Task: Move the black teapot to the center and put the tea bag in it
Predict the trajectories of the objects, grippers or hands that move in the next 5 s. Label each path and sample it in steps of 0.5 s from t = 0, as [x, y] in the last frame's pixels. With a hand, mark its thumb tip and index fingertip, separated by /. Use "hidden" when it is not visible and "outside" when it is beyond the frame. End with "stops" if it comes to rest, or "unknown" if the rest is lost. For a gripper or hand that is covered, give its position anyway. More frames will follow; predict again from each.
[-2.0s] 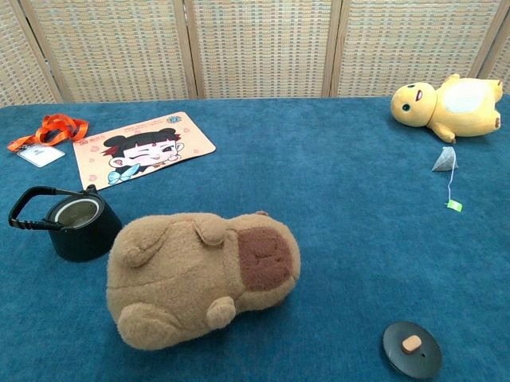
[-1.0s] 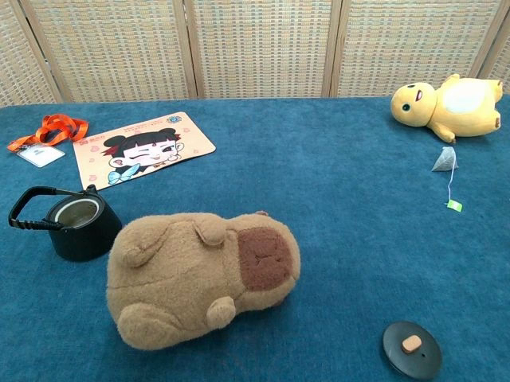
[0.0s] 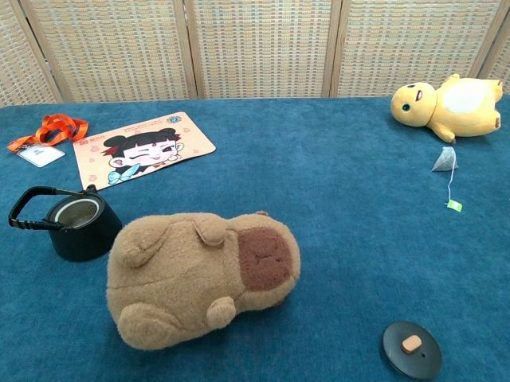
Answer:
black teapot: [79, 224] [79, 224] [79, 224] [79, 225] [78, 227] [75, 233] [77, 237] stops
left robot hand: outside [0, 202]/[29, 156] [11, 214]/[39, 170] [23, 226]/[48, 185] [14, 239]/[42, 197] [3, 256]/[29, 216] [0, 254]/[24, 204] [0, 251]/[34, 182] [4, 258]/[57, 182] [14, 266]/[69, 190] [29, 265]/[80, 190]

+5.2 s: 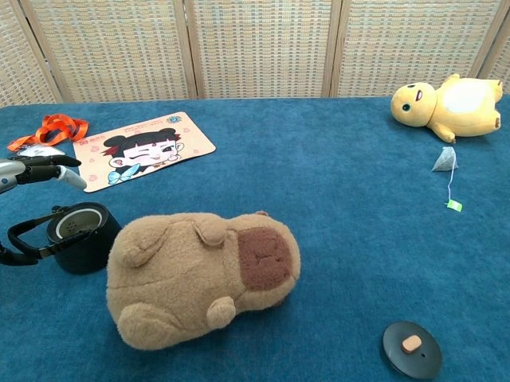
black teapot: [78, 237] [83, 233] [86, 230] [86, 229] [86, 226] [87, 220] [77, 198] [119, 157] [181, 139] [250, 136] [309, 152]
left robot hand: [37, 261]/[85, 187] [50, 235]/[94, 172] [60, 214]/[95, 175] [67, 209]/[91, 193] [68, 197]/[87, 185] [64, 171]/[82, 159] [72, 131]/[88, 121] [111, 94]/[127, 85] [181, 80]/[195, 74] [257, 80]/[271, 73] [313, 96]/[326, 93]

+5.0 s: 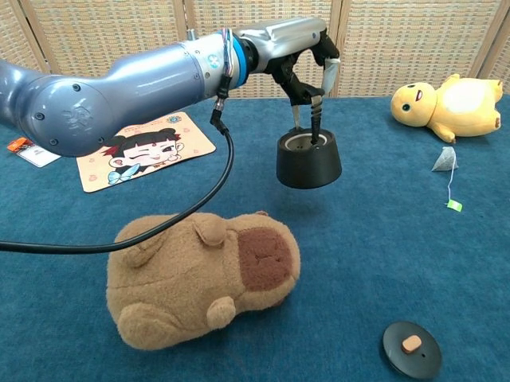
black teapot: [309, 152] [322, 176] [329, 202] [329, 194] [334, 203] [326, 202] [315, 191] [307, 188] stops
left robot hand: [313, 96]/[326, 93] [335, 123]/[346, 120] [344, 149]/[354, 145] [344, 149]/[355, 145] [342, 152]/[354, 148] [335, 154]/[347, 148] [328, 145]/[342, 139] [321, 142]/[341, 128] [317, 141]/[345, 110] [311, 127]/[344, 80] [268, 103]/[299, 51]

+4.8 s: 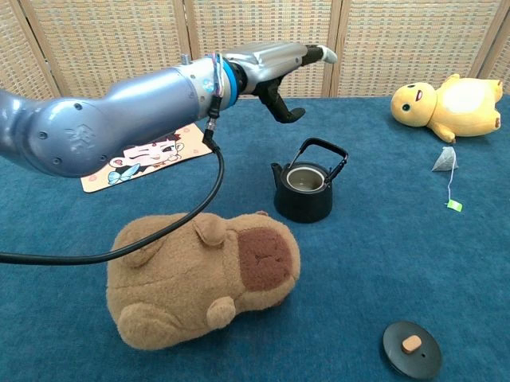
left robot hand: [304, 111]/[335, 60] [201, 97]/[233, 40] [76, 101]/[112, 36] outside outside outside outside outside outside outside outside
right robot hand: outside outside outside outside [481, 166]/[444, 113] [469, 169]/[441, 130] [466, 179]/[447, 155] [467, 189]/[452, 170] [460, 196]/[446, 179] [453, 202]/[442, 188] [452, 205]/[444, 193]

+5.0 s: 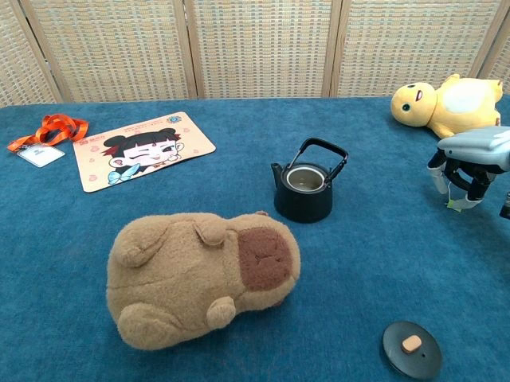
pyramid tea bag with string and tag: [447, 166] [447, 166] [447, 166] [447, 166] [447, 166] [447, 166] [447, 166] [446, 164] [437, 177] [378, 172] [397, 155]
right robot hand: [452, 205]/[444, 193] [454, 209]/[446, 197] [453, 212]/[448, 201] [453, 212]/[450, 203] [453, 211]/[452, 203] [454, 209]/[456, 202] [456, 207]/[459, 201] [447, 188]/[451, 182] [422, 141]/[428, 135] [407, 95]/[413, 90] [391, 62]/[398, 56]

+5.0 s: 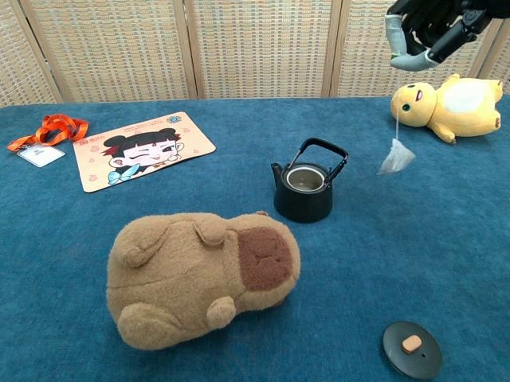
pyramid tea bag with string and tag: [397, 155] [353, 146] [304, 150] [319, 165] [306, 175] [306, 178] [306, 179] [304, 181] stops
right robot hand: [391, 62]/[398, 56] [364, 44]/[371, 36] [333, 48]/[339, 41] [321, 87]/[327, 80] [316, 121]/[322, 115] [333, 166]/[338, 161] [342, 184]/[344, 180] [339, 174]/[328, 179] [335, 148]/[316, 153] [334, 149]/[313, 168] [320, 164]/[301, 185]

